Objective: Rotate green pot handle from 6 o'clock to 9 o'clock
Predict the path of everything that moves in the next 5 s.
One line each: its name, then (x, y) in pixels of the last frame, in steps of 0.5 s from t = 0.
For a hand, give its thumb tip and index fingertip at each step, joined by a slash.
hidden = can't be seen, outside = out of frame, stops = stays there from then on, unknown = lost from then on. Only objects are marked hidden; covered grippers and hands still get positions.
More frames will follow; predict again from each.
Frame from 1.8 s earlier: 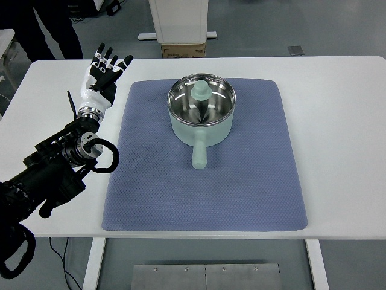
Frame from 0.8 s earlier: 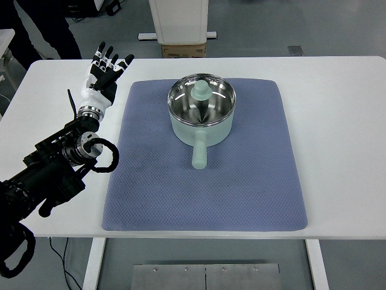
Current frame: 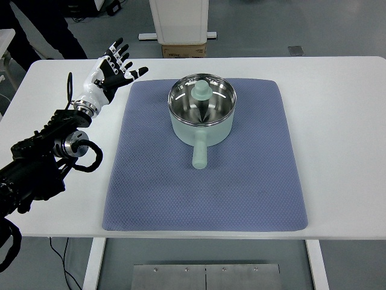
black and white robot hand: (147, 69)/(122, 39) (139, 65)/(126, 14) (155, 63)/(156, 6) (172, 81)/(196, 27) (189, 113)/(242, 68) (189, 142)/(259, 111) (173, 163)/(239, 151) (172, 179)/(234, 176) (169, 185)/(230, 184) (167, 186)/(227, 186) (160, 185)/(220, 184)

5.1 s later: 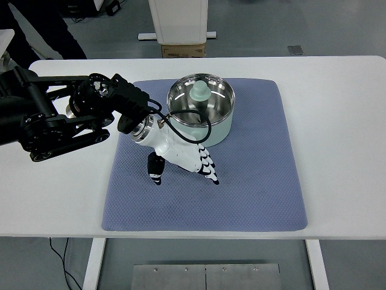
green pot with glass lid: (200, 114) (198, 114) (194, 113) (189, 111) (185, 108) stops
black and white robot hand: (159, 184)/(218, 184) (146, 178)/(205, 176) (128, 173)/(186, 168) (110, 165)/(167, 156) (100, 152)/(156, 140) (97, 151)/(151, 137) (99, 150)/(153, 135) (109, 133)/(157, 110) (140, 85)/(163, 42) (149, 46)/(149, 1) (128, 21)/(105, 0)

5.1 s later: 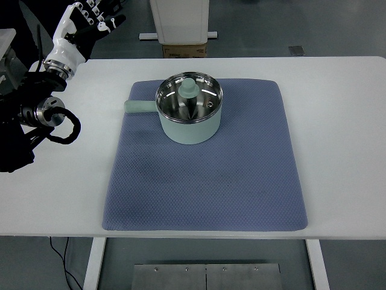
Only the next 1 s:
black and white robot hand: (124, 17)/(97, 0) (124, 47)/(94, 29) (130, 64)/(101, 50)

